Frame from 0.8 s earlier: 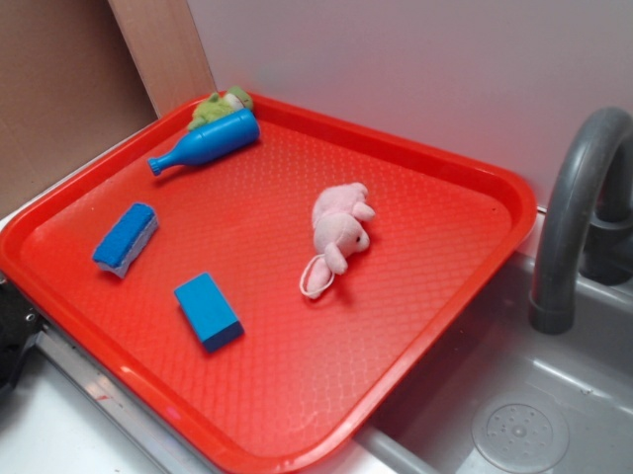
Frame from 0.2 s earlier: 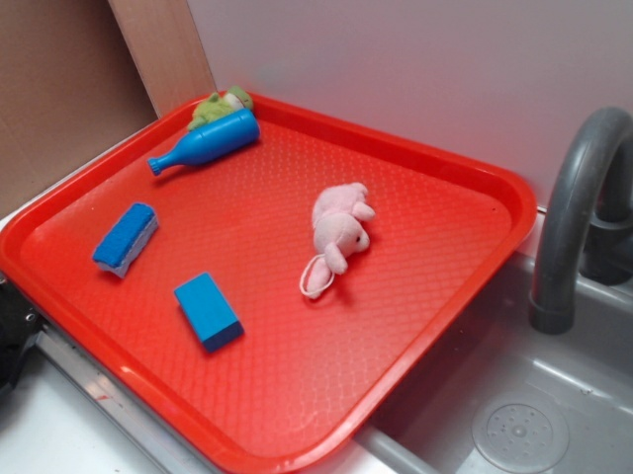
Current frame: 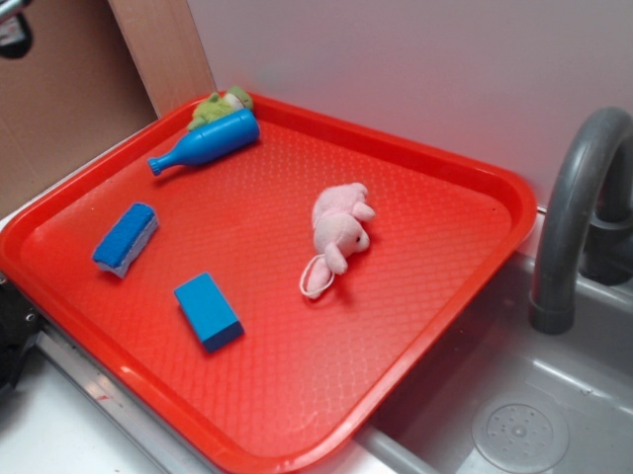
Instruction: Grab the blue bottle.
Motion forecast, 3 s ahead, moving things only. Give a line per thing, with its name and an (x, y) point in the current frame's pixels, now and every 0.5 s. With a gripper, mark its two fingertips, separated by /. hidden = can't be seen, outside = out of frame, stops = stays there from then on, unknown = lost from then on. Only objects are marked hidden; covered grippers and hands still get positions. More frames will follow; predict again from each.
blue plastic bottle: (208, 141) (208, 141) (208, 141) (208, 144) (197, 135) (167, 111) (149, 96)
robot's right gripper: outside/(10, 45) (84, 45)/(125, 51) (170, 81)/(197, 102) (185, 125)/(211, 152) (185, 141)/(211, 165) (170, 144)/(196, 164) (99, 62)/(133, 73)

